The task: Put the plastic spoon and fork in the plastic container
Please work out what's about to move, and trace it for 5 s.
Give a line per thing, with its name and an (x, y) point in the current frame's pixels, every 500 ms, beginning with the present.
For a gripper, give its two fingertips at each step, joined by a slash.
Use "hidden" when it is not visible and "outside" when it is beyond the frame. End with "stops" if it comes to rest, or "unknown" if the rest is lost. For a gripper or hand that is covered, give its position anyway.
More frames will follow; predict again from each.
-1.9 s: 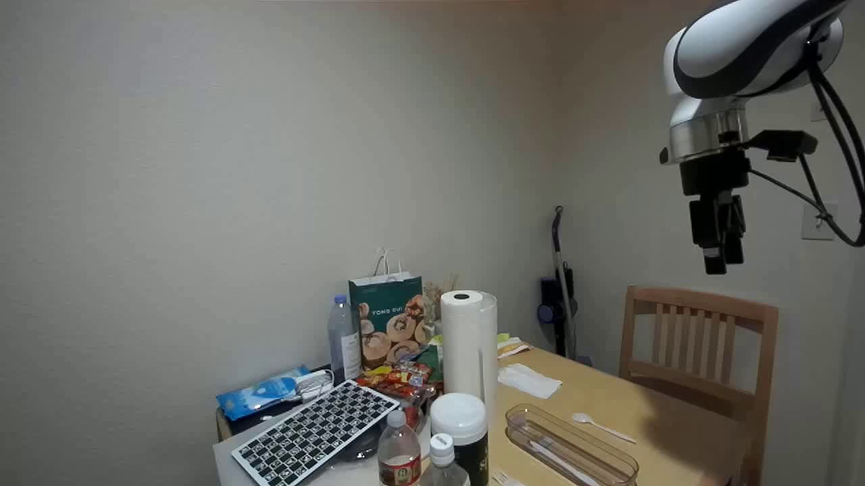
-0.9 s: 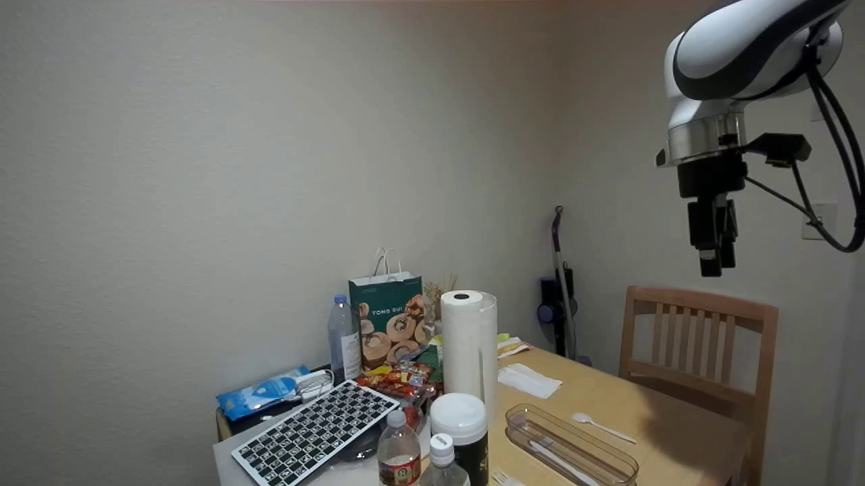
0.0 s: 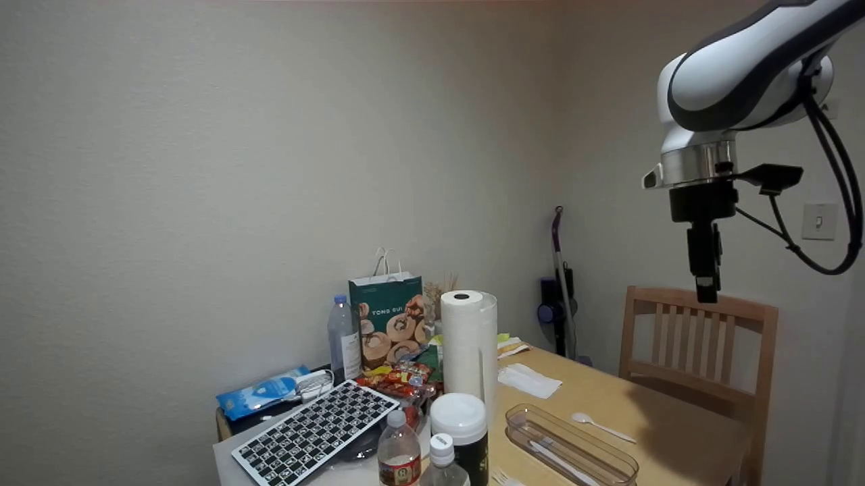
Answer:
gripper: (714, 291)/(709, 303) (714, 338)/(710, 349) (709, 377)/(706, 391) (704, 380)/(700, 398) (710, 403)/(710, 434) (707, 405)/(707, 437) (659, 391)/(651, 421) (640, 383)/(629, 412) (628, 394)/(617, 423) (601, 395)/(591, 424) (606, 411)/(596, 437)

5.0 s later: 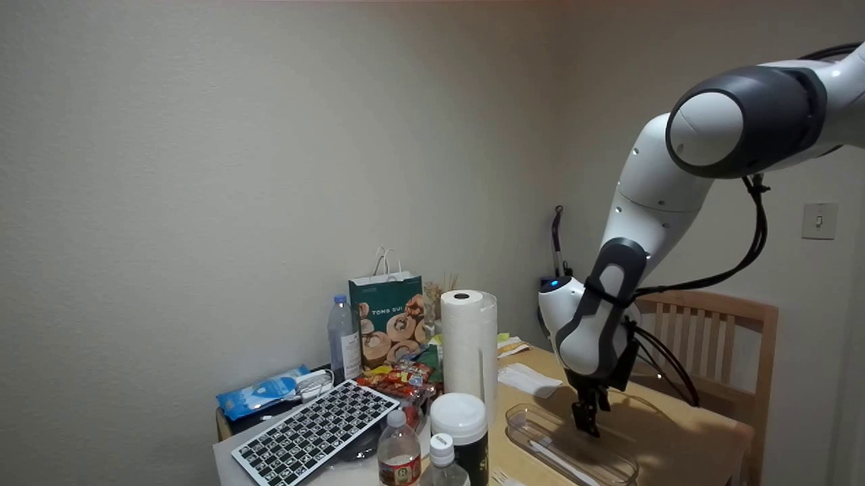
gripper: (606, 411)/(596, 437) (604, 422)/(598, 436) (604, 422)/(602, 425) (602, 420)/(601, 422) (578, 382)/(577, 383) (579, 373)/(570, 386) (599, 384)/(584, 408) (614, 400)/(599, 425) (607, 404)/(592, 430) (603, 408)/(589, 434) (605, 412)/(594, 429)

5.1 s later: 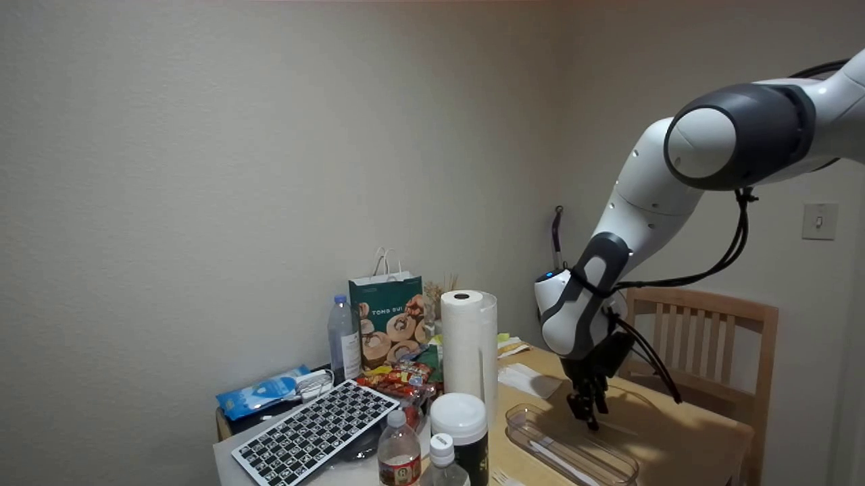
white plastic spoon: (604, 424) (602, 425) (601, 424) (592, 388) (588, 364) (576, 369) (573, 378) (572, 387) (573, 456) stops
gripper: (604, 413)/(594, 428) (598, 422)/(596, 425) (598, 421)/(597, 422) (589, 391)/(588, 393) (584, 356)/(582, 358) (576, 363)/(574, 365) (568, 381)/(567, 383) (568, 388)/(567, 390) (574, 384)/(568, 393) (575, 375)/(560, 395) (569, 362)/(551, 388)

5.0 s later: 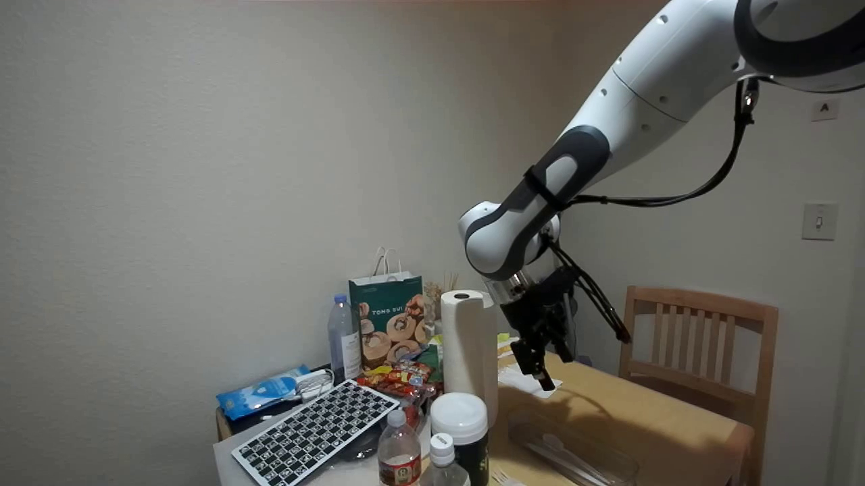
gripper: (569, 362)/(551, 388) (568, 394)/(546, 425) (571, 431)/(550, 468) (553, 449)/outside (546, 451)/outside (556, 483)/outside outside outside outside outside outside

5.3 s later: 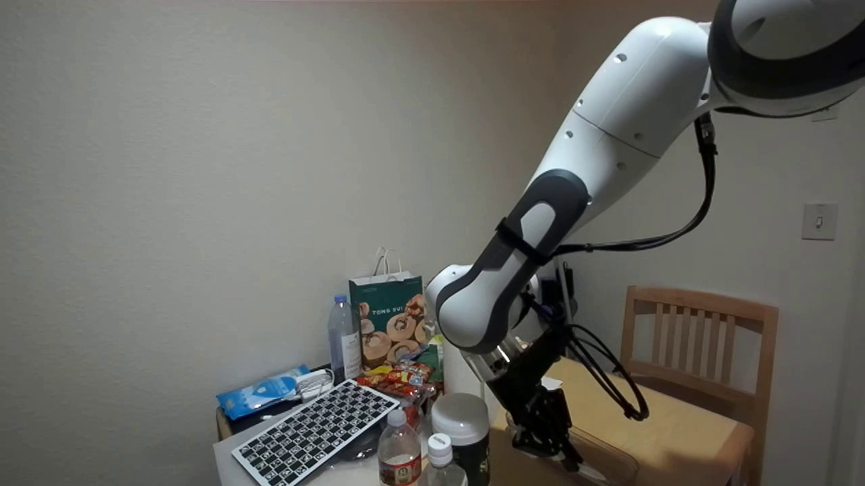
white plastic fork: (570, 464) (616, 453) (615, 452) (605, 451) (594, 453) (584, 455) (576, 456) stops
gripper: (576, 464)/(574, 469) (622, 451)/(619, 456) (624, 454)/(622, 458) (618, 453)/(616, 458) (602, 452)/(599, 456) (596, 447)/(594, 451) (598, 432)/(589, 446) (596, 415)/(577, 446) (595, 412)/(572, 447) (597, 420)/(567, 454) (595, 419)/(565, 453)

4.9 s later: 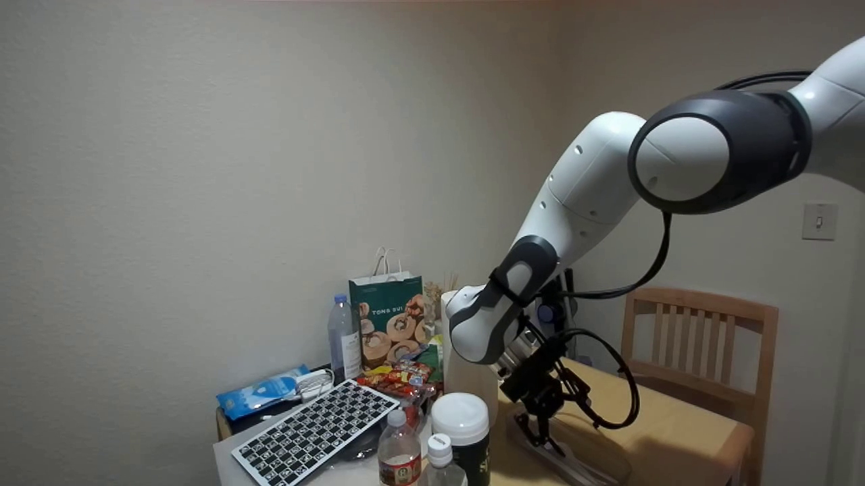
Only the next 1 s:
gripper: (595, 419)/(565, 453) (591, 412)/(560, 445) (580, 385)/(548, 415)

